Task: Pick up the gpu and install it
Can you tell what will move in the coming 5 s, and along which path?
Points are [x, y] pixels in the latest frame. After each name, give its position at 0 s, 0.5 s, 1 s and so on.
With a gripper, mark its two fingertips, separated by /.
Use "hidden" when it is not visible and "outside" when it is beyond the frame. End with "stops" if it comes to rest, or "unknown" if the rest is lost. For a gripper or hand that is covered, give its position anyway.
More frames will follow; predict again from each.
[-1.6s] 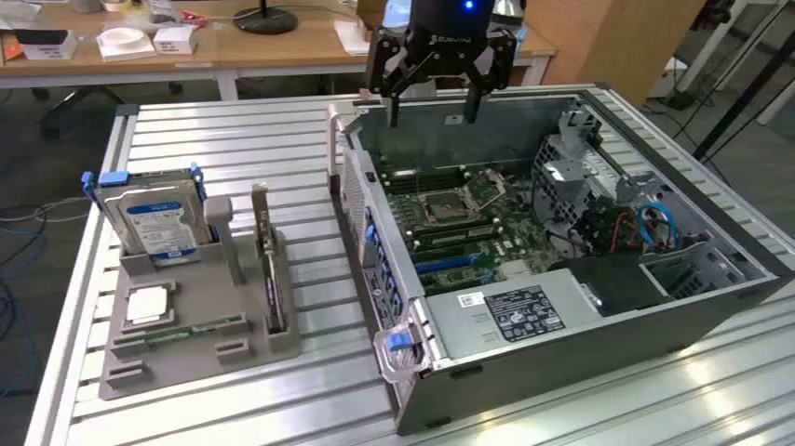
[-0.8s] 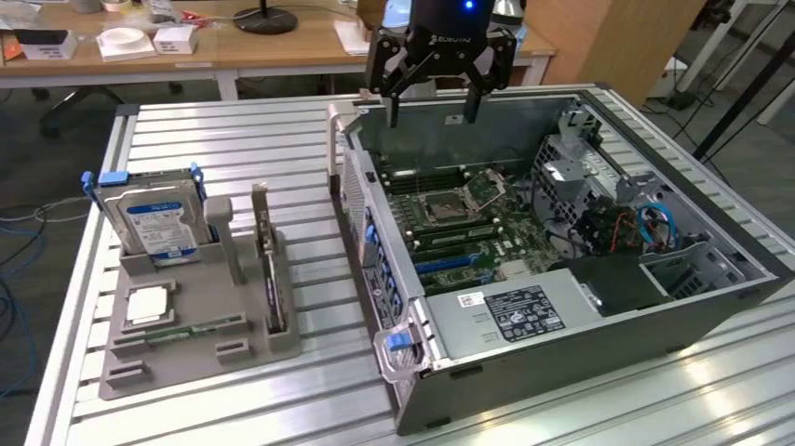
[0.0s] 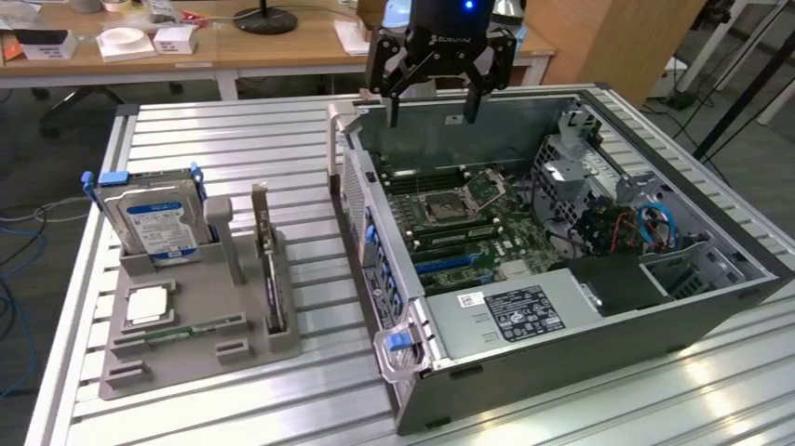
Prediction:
gripper: [465, 121]/[395, 125] [465, 121]/[395, 125] [462, 122]/[392, 125] [460, 122]/[390, 125] [456, 124]/[393, 127] [448, 128]/[400, 131] [439, 131]/[408, 132] [430, 132]/[417, 133] [425, 133]/[423, 133] stops

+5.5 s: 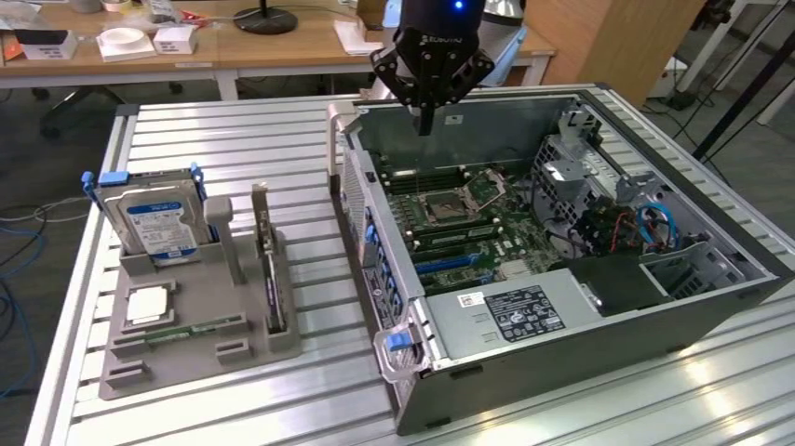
gripper: [423, 133]/[422, 133] [417, 133]/[417, 133] [412, 134]/[412, 134] [407, 134]/[407, 134] [401, 135]/[401, 135] [393, 136]/[392, 136] [385, 138]/[385, 138] [379, 140]/[379, 140] [376, 141]/[376, 141] stops

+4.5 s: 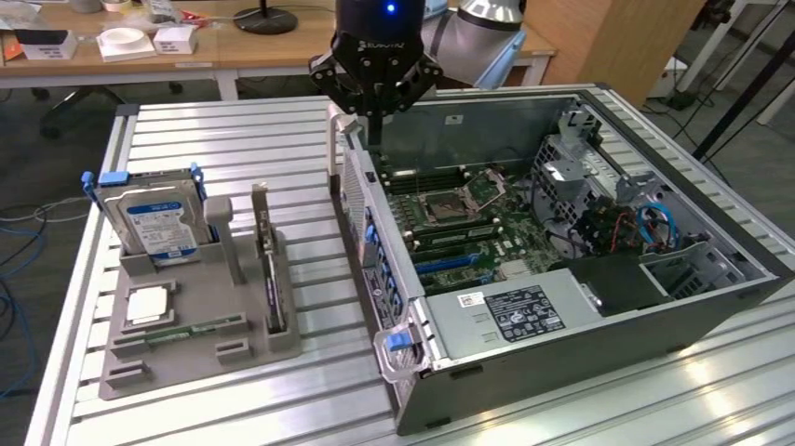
gripper: [373, 142]/[373, 142] [371, 143]/[370, 143] [367, 144]/[367, 144] [358, 146]/[358, 146] [349, 151]/[348, 151] [341, 158]/[340, 158] [333, 165]/[333, 165] [325, 172]/[324, 172] [318, 178]/[317, 178] [312, 183]/[311, 184] [304, 190]/[304, 190]

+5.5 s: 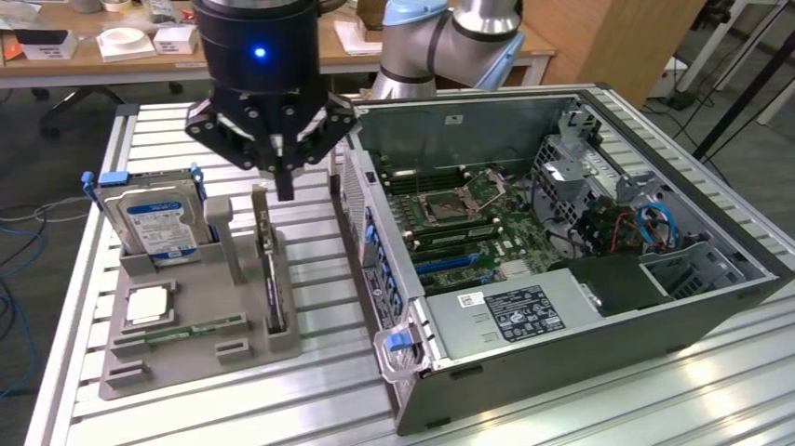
gripper: [290, 197]/[289, 197] [273, 200]/[272, 200] [260, 199]/[259, 199] [257, 190]/[256, 190] [254, 187]/[253, 187] [254, 187]/[253, 187] [254, 187]/[253, 187] [256, 187]/[252, 188] [268, 186]/[239, 189] [275, 184]/[231, 188] [277, 184]/[229, 188]

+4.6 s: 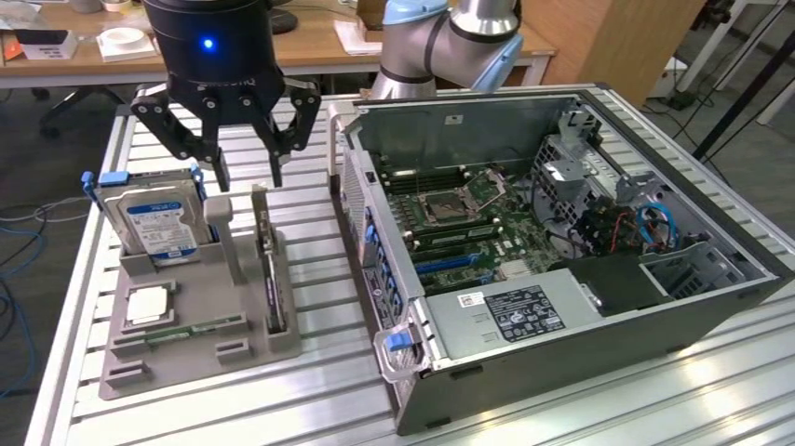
gripper: [277, 184]/[229, 188] [277, 184]/[229, 188] [277, 184]/[229, 189] [277, 187]/[230, 191] [278, 189]/[231, 194] [278, 192]/[231, 196] [278, 194]/[232, 198] [279, 196]/[232, 200] [279, 198]/[233, 202] stops

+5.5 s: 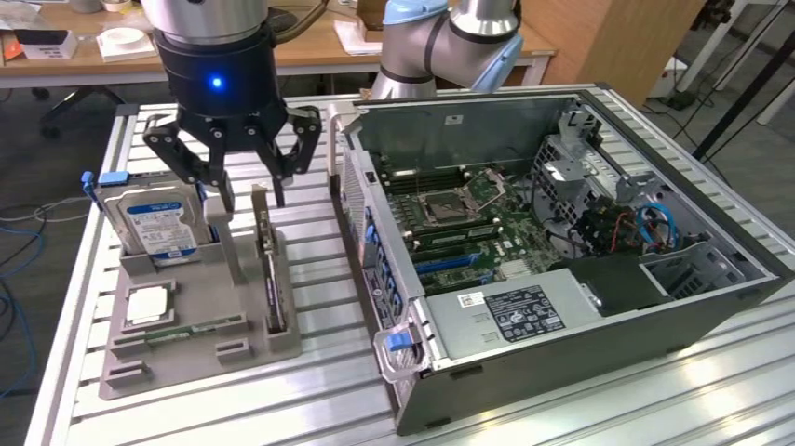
gripper: [280, 204]/[234, 208] [280, 206]/[235, 210] [280, 207]/[235, 212] [280, 209]/[235, 214] [281, 212]/[236, 216] [281, 214]/[236, 218] [281, 216]/[237, 220] [282, 218]/[237, 222] stops

